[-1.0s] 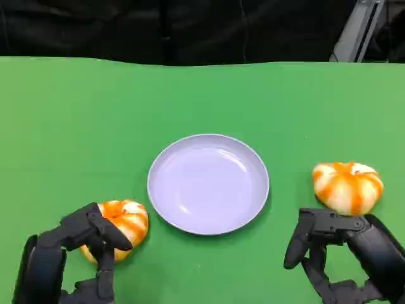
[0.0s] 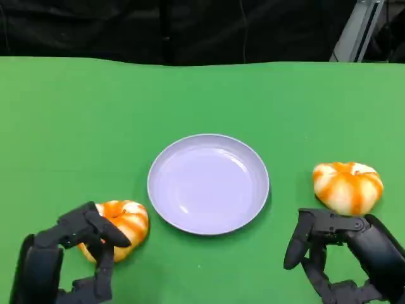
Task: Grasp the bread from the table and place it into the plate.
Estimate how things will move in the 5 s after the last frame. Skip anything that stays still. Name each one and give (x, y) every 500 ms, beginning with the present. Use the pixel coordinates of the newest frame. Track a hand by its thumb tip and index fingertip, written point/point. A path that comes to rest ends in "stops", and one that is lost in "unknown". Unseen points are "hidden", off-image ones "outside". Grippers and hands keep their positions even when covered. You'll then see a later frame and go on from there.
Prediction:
orange striped bread: (113, 232) (113, 232) (113, 232) (114, 231) (121, 213) (131, 199) (155, 200) (179, 200) (194, 201) stops
left robot hand: (91, 241)/(130, 244) (132, 269)/(129, 193) (128, 276)/(123, 189) (125, 257)/(132, 207) (131, 236)/(137, 200) (138, 219)/(146, 190) (154, 216)/(173, 170) (171, 214)/(199, 150) (171, 214)/(200, 153) (148, 219)/(163, 191) (108, 234)/(135, 230)
right robot hand: (304, 260)/(288, 267) (302, 260)/(287, 267) (302, 259)/(286, 267) (302, 260)/(286, 268) (301, 260)/(286, 268) (300, 260)/(286, 268) (299, 263)/(284, 271) (298, 266)/(283, 273) (296, 267)/(281, 275) (296, 267)/(280, 275) (302, 264)/(287, 272)

